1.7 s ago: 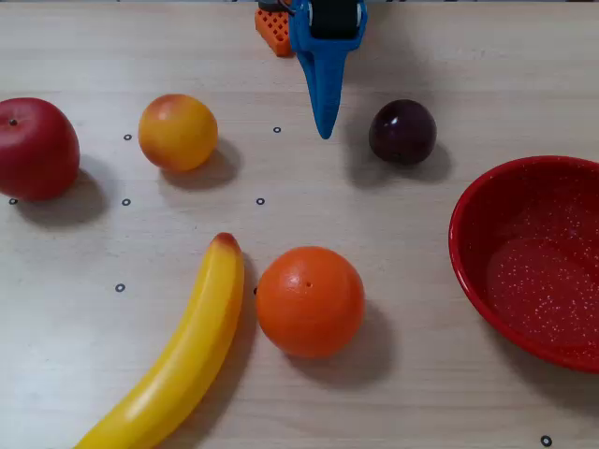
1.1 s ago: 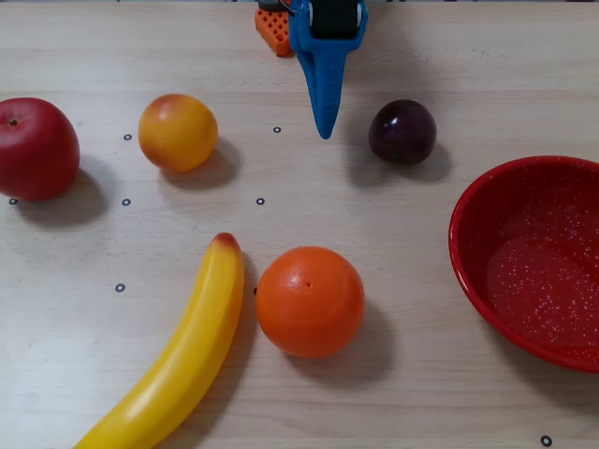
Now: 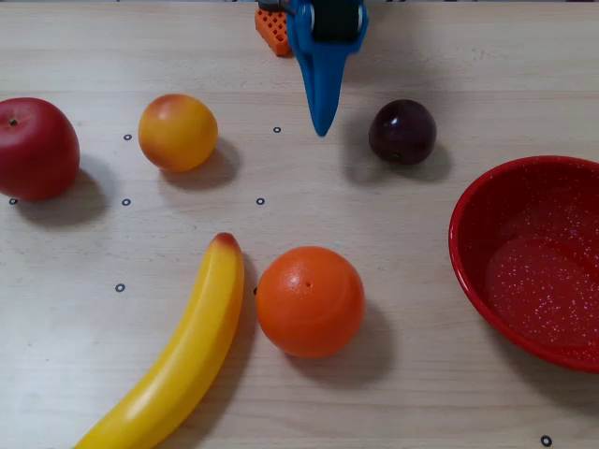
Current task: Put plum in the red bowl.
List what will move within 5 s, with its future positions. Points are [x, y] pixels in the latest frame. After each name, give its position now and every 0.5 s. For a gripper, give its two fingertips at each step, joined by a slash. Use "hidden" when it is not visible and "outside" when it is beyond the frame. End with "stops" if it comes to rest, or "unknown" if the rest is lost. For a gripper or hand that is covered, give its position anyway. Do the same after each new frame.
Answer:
blue robot gripper: [320, 135]/[322, 136] [346, 101]/[351, 101] [371, 67]/[381, 66] [379, 53]/[425, 54] [364, 65]/[467, 66] [359, 78]/[467, 75] [357, 99]/[463, 100] [355, 120]/[459, 125] [355, 126]/[459, 130] stops

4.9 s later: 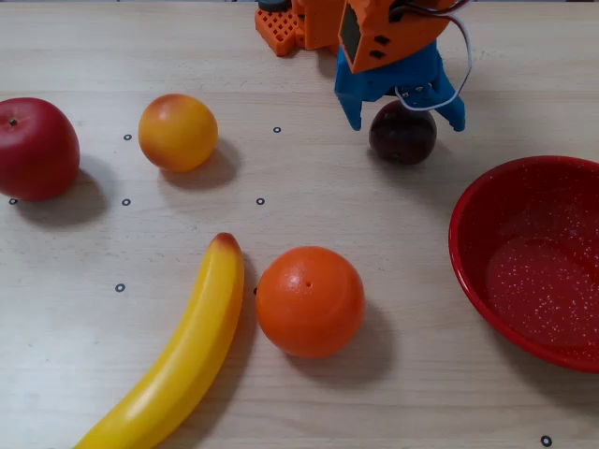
dark purple plum: [402, 132] [402, 132] [398, 128] [393, 120] [429, 109] [531, 122] [587, 198] [587, 257] [579, 283] [575, 302] [567, 313]
blue robot gripper: [357, 129]/[460, 130] [355, 133]/[452, 135] [354, 130]/[441, 135] [356, 120]/[435, 130] [387, 108]/[477, 128] [483, 133]/[568, 144] [542, 210]/[597, 212] [545, 262]/[597, 262] [531, 273]/[597, 274] [533, 251]/[597, 255] [521, 194]/[563, 198]

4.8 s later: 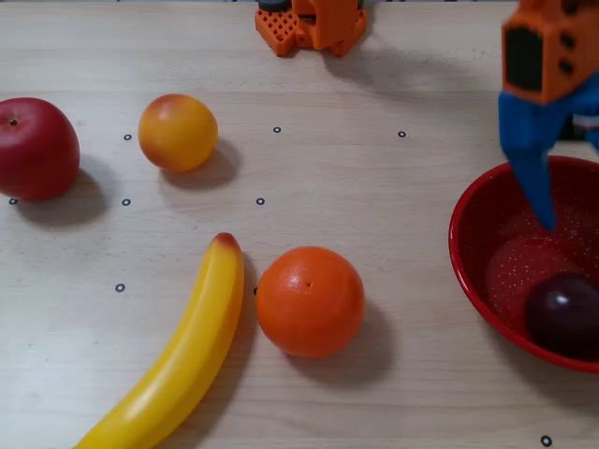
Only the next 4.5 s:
blue robot gripper: [550, 229]/[597, 234] [478, 141]/[509, 144] [405, 54]/[418, 54] outside [308, 121]/[308, 122] [314, 131]/[314, 132] [319, 138]/[320, 138] stops

